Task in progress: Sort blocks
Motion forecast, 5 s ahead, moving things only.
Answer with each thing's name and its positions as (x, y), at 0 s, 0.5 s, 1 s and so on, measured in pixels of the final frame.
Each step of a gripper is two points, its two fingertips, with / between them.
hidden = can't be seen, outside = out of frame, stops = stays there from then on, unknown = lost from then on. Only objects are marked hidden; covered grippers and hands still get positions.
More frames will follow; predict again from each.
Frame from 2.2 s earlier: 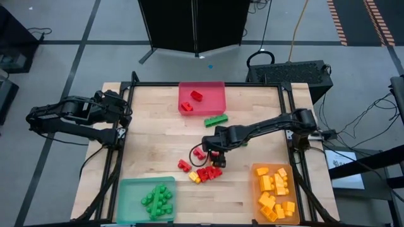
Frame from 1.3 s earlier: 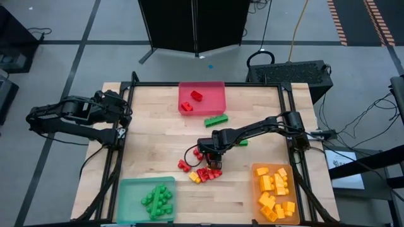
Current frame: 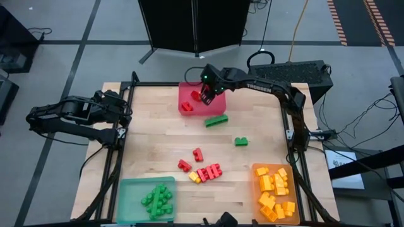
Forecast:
red block: (206, 90) (208, 101) stops
robot's right gripper: (207, 94)/(211, 90) (197, 109)/(204, 101) (195, 155)/(190, 143) (200, 159)/(190, 150) (200, 158)/(191, 151) (208, 151)/(202, 143) (208, 147)/(203, 139) (208, 143)/(205, 134) (207, 142)/(203, 134) (210, 141)/(203, 135) (211, 142)/(206, 138)

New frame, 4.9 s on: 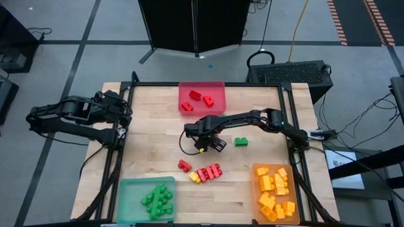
red block: hidden hidden hidden (195, 94) (206, 103) (211, 108) stops
robot's right gripper: (211, 143)/(205, 137) (212, 141)/(210, 138) (188, 119)/(187, 114) (195, 95)/(196, 91) (201, 100)/(204, 91) (182, 147)/(183, 135) (175, 161)/(179, 149) (179, 171)/(183, 159) (184, 168)/(186, 162) (181, 158)/(182, 152) (193, 115)/(195, 110)

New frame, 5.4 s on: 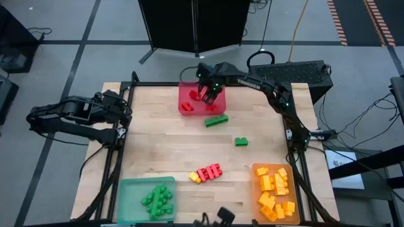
red block: (202, 93) (212, 100) hidden (217, 101) stops
red block: (217, 170) (217, 170) (217, 170) (217, 170) (217, 170) (217, 170) (218, 169) (220, 167) (222, 164) (223, 163) hidden
robot's right gripper: (210, 96)/(213, 92) (211, 94)/(216, 88) (204, 120)/(207, 112) (212, 168)/(207, 156) (217, 175)/(213, 164) (223, 175)/(221, 164) (224, 171)/(224, 160) (221, 160)/(226, 150) (219, 159)/(226, 150) (219, 156)/(230, 151) (219, 162)/(230, 157)

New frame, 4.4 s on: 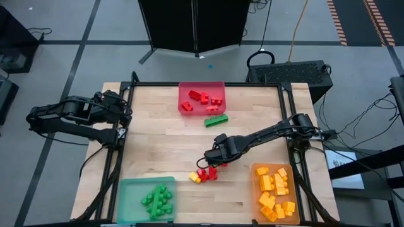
red block: (223, 163) hidden hidden hidden (201, 95) (211, 87) stops
robot's right gripper: (221, 156)/(232, 150) (218, 159)/(229, 155) (219, 163)/(227, 159) (217, 154)/(222, 151) (202, 107)/(208, 105) (214, 86)/(219, 85) (209, 94)/(218, 92) (211, 150)/(210, 139) (215, 177)/(207, 168) (219, 177)/(210, 169) (219, 173)/(216, 170)

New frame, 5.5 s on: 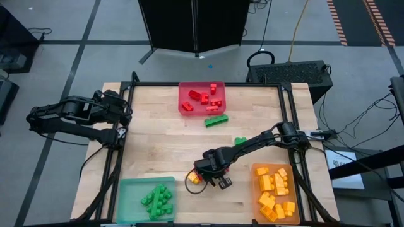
red block: (225, 166) (225, 165) (225, 165) hidden hidden hidden hidden hidden hidden (190, 85) (196, 98)
robot's right gripper: (216, 174)/(216, 174) (207, 161)/(207, 161) (228, 162)/(222, 156) (233, 167)/(222, 159) (234, 170)/(223, 163) (230, 168)/(227, 165) (207, 165)/(205, 161) (182, 125)/(181, 120) (185, 88)/(186, 83) (189, 86)/(191, 82) (196, 103)/(197, 99)

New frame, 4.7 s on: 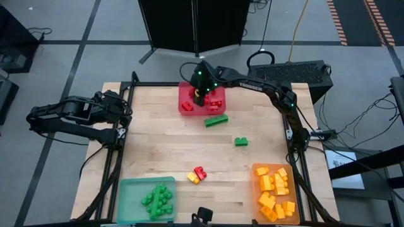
red block: (193, 92) (200, 104) (199, 108) stops
robot's right gripper: (191, 95)/(193, 91) (198, 104)/(199, 101) (199, 105)/(202, 99) (195, 142)/(193, 136) (201, 173)/(195, 165) (203, 180)/(194, 170) (203, 182)/(193, 170) (204, 181)/(194, 170) (205, 175)/(199, 165) (205, 174)/(200, 164) (198, 155)/(195, 144)

